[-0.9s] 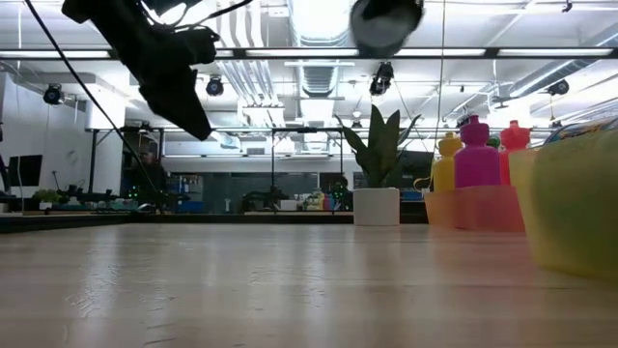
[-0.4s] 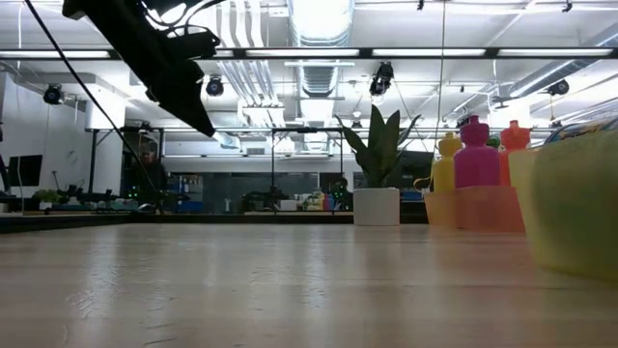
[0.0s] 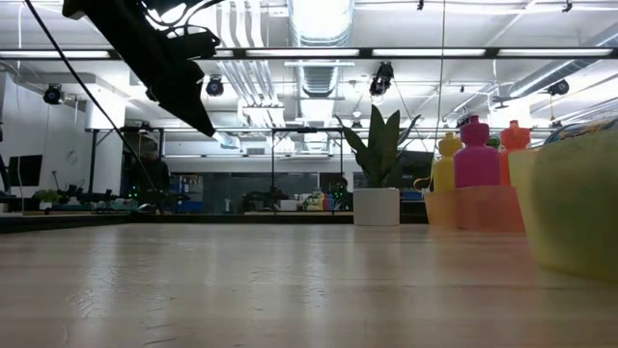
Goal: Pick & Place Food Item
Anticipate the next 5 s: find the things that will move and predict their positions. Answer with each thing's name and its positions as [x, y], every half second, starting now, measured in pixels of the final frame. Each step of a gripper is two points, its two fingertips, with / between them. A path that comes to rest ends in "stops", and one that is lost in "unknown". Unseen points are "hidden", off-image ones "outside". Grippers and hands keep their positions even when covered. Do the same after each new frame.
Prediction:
yellow plastic bowl: [581, 205] [581, 205] [581, 205] [584, 205] [590, 205] [599, 205] stops
blue packaged food item: [585, 180] [585, 180] [585, 180] [587, 180] [594, 179] [601, 178] stops
robot's left gripper: [207, 130]/[214, 134] [207, 134]/[213, 134] [205, 135]/[215, 133] [205, 136]/[215, 133] [193, 171]/[204, 168] [186, 193]/[196, 187] [187, 192]/[197, 186] [192, 189]/[202, 181] [207, 178]/[217, 166] [249, 113]/[255, 89] outside

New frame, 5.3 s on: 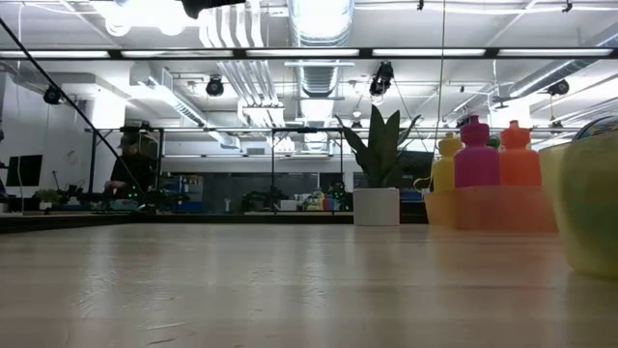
robot's left gripper: outside [203, 37]/[202, 16] [183, 98]/[185, 75] [177, 150]/[181, 126] [171, 163]/[176, 142] [170, 168]/[172, 151] stops
robot's right gripper: outside outside outside outside/[503, 19] [509, 42]/[493, 88] [505, 53]/[493, 98] stops

